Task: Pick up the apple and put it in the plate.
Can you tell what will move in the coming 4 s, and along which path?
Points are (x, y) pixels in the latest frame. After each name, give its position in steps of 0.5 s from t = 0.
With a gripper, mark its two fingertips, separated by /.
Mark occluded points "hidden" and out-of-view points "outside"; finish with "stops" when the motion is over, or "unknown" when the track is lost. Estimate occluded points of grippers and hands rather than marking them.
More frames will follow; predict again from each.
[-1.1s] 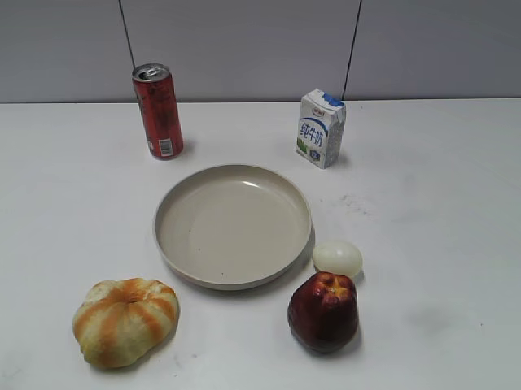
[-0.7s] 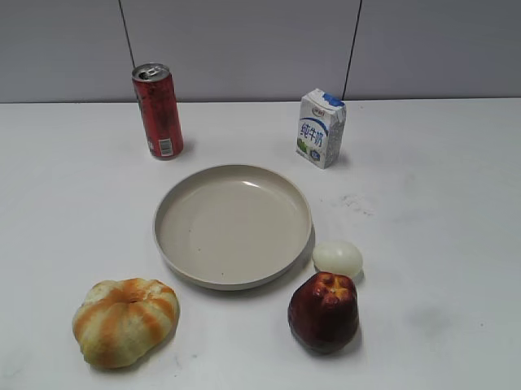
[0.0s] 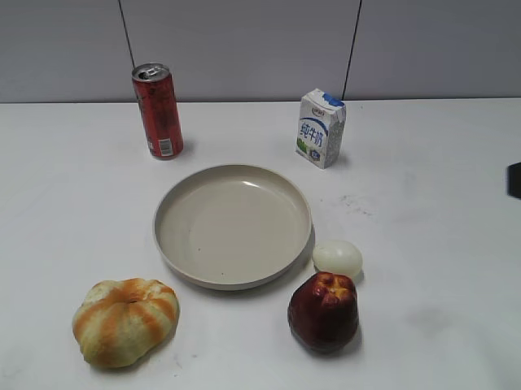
dark red apple: (323, 312) (324, 312) (326, 312) (327, 321) (274, 218) (254, 225) stops
robot's right gripper: outside (344, 283)/(389, 261) (316, 311)/(360, 291) (314, 314)/(355, 296) (265, 212)/(307, 200) (237, 214)/(273, 199) (230, 176)/(274, 159) (371, 103)/(426, 91) outside

